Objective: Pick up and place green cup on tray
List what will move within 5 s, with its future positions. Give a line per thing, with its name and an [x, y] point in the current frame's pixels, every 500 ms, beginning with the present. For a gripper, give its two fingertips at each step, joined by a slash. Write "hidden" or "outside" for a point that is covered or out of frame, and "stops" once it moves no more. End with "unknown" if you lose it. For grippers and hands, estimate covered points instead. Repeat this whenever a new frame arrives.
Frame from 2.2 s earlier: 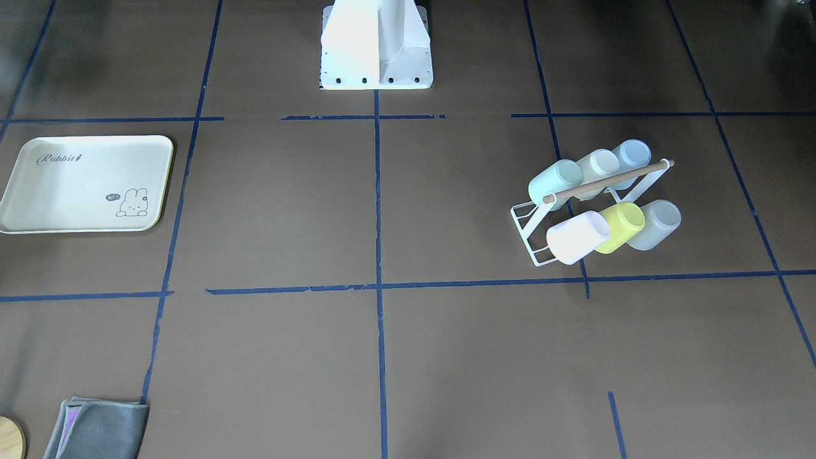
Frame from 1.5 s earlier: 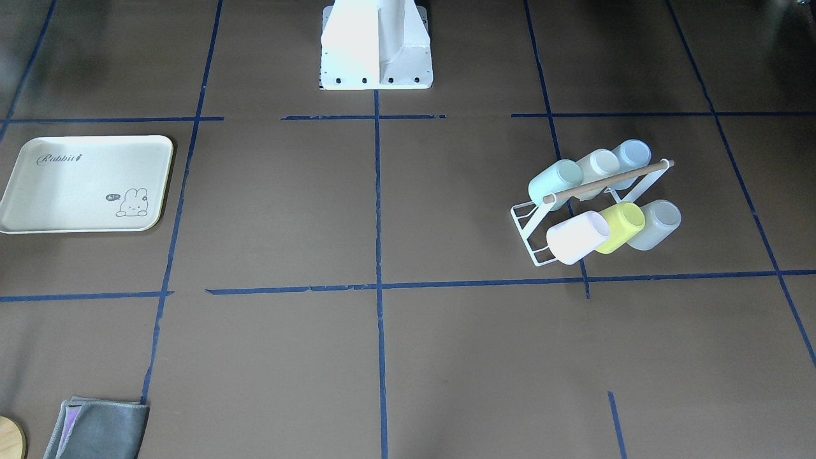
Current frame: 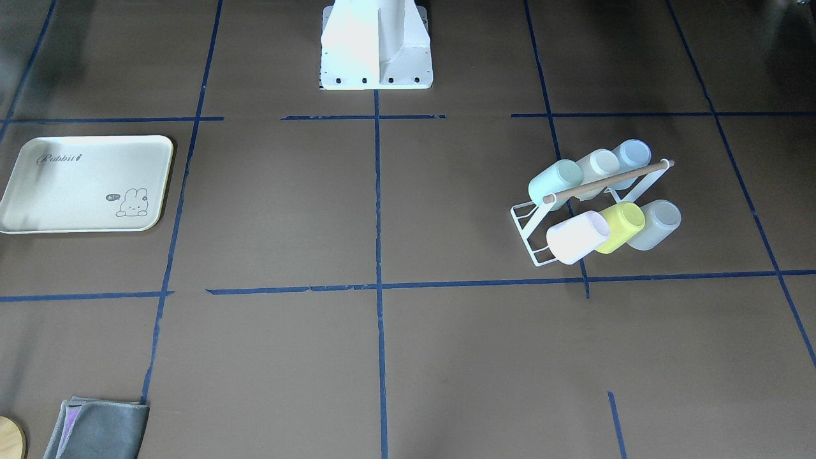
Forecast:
white rabbit tray: [87, 184] [87, 184] [87, 184] [87, 184] [91, 186] [95, 189] [162, 187] [259, 182] [329, 180] [357, 180] [364, 180]
robot's right gripper: outside [25, 181]/outside [32, 176]/[6, 178] [30, 178]/[10, 179] [26, 180]/[13, 180] [23, 182]/[21, 182] [64, 184]/[62, 184] [176, 179]/[174, 180] [263, 176]/[261, 176] [293, 169]/[290, 169] [303, 168]/[301, 168]

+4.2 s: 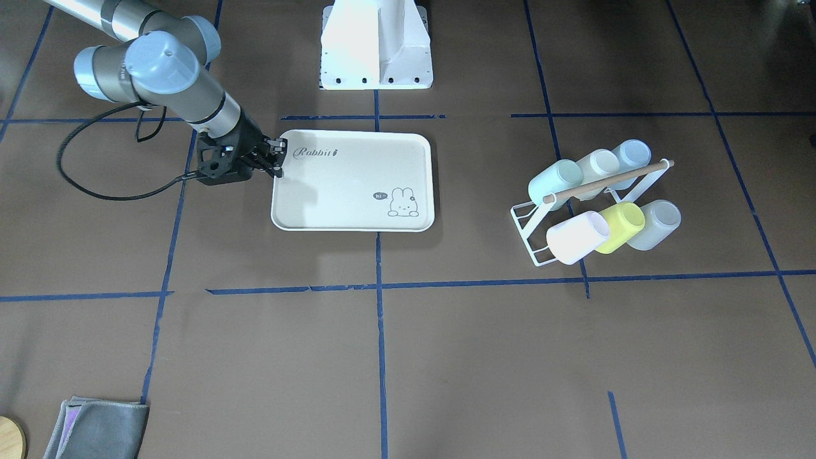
white rabbit tray: [353, 180] [360, 180] [367, 181] [374, 181] stops
robot's left gripper: outside/[811, 143] outside/[809, 142] outside/[809, 142] outside/[808, 142] outside/[792, 132] [791, 122]/[737, 98] [717, 116]/[663, 85] [619, 138]/[574, 111] [556, 134]/[531, 114] [531, 163]/[522, 142] [522, 179]/[531, 156]
robot's right gripper: [279, 173]/[277, 174] [299, 168]/[297, 168] [303, 168]/[301, 168] [310, 167]/[290, 169] [264, 168]/[223, 171] [169, 172]/[125, 177] [117, 173]/[72, 179] [91, 175]/[46, 181] [81, 174]/[35, 180] [77, 172]/[31, 178] [73, 173]/[28, 178]

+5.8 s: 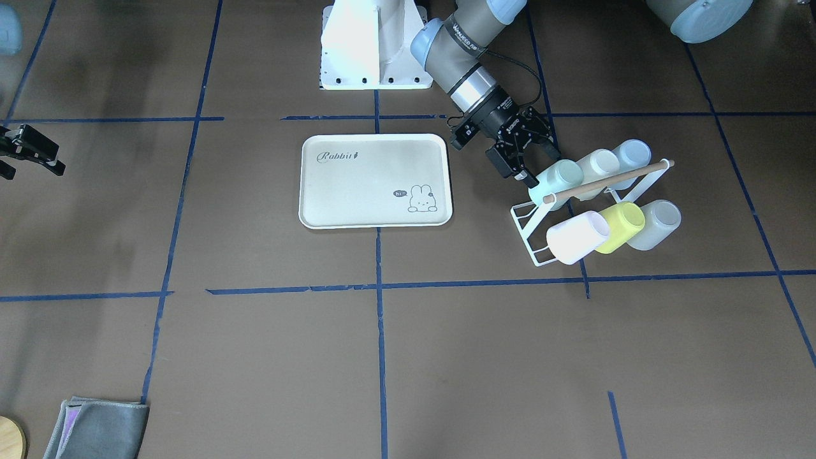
green cup: [555, 182] [555, 182] [555, 182] [555, 182] [555, 182] [555, 182] [555, 182] [556, 182] [558, 180] [571, 164] [584, 148]
robot's left gripper: [537, 184]/[557, 158] [533, 188]/[556, 161] [535, 191]/[559, 164] [536, 194]/[561, 167] [539, 197]/[563, 171] [541, 200]/[565, 173] [545, 204]/[569, 177] [545, 208]/[568, 182] [550, 208]/[569, 186] [559, 204]/[575, 185] [581, 181]/[596, 163]

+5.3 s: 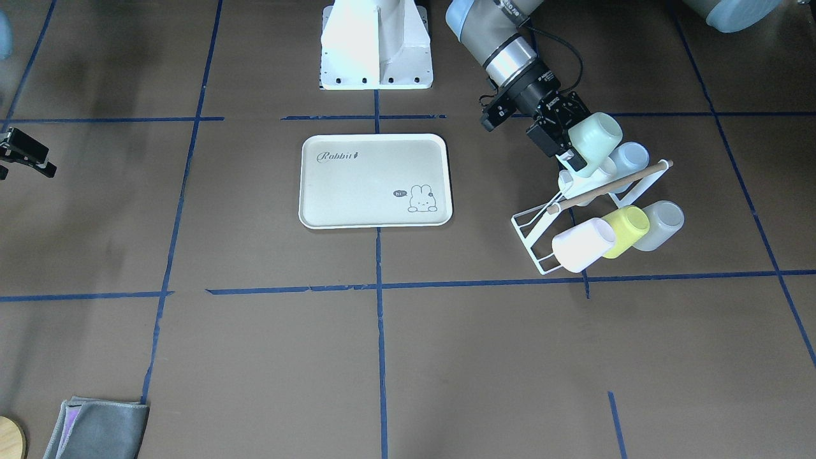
green cup: [593, 138] [555, 131] [517, 125] [482, 136] [449, 152] [415, 169] [394, 168] [373, 167] [372, 171] [372, 175] [373, 178]
robot's left gripper: [583, 167]/[598, 150] [570, 143]/[572, 135] [530, 138]/[509, 137] [475, 152]/[439, 148] [435, 179]/[400, 168] [425, 188]/[392, 176] [404, 180]/[373, 168] [384, 183]/[355, 171] stops
robot's right gripper: [54, 172]/[11, 175] [48, 173]/[5, 175] [42, 173]/outside [43, 173]/outside [41, 171]/outside [34, 170]/outside stops

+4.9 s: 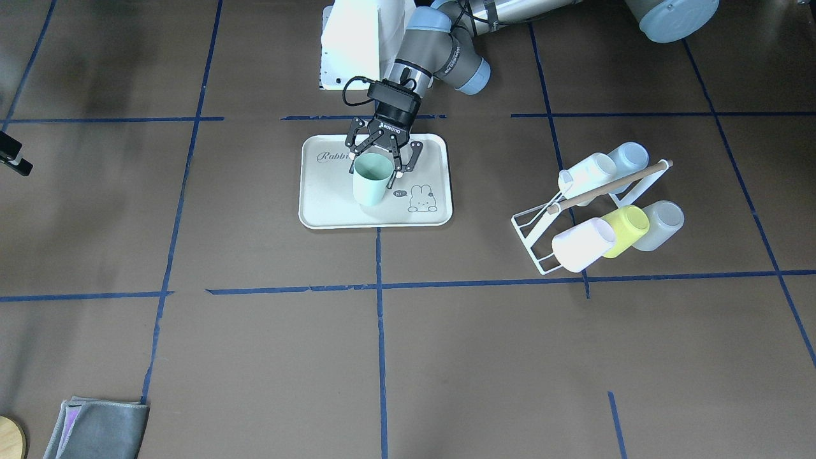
robot's left gripper: [387, 187]/[353, 174] [388, 187]/[352, 172] [386, 186]/[349, 170] [378, 172]/[337, 152] [369, 154]/[326, 129] [381, 172]/[335, 146] [417, 208]/[367, 185] [475, 228]/[417, 209] [604, 227]/[540, 212] [761, 213]/[698, 203] outside/[801, 185]
robot's right gripper: [30, 170]/outside [30, 170]/outside [30, 171]/outside [30, 170]/outside [30, 170]/outside [30, 170]/outside [30, 170]/outside [27, 171]/outside [6, 174]/outside outside outside

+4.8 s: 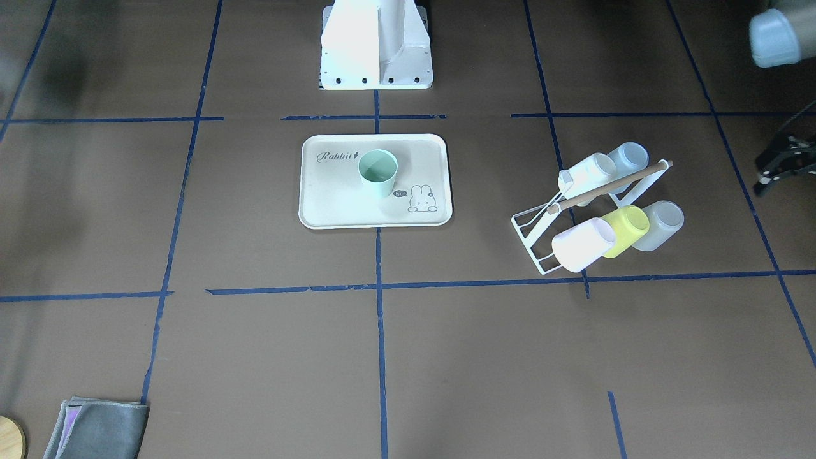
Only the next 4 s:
robot's left gripper: outside/[758, 193] outside outside outside outside outside stops

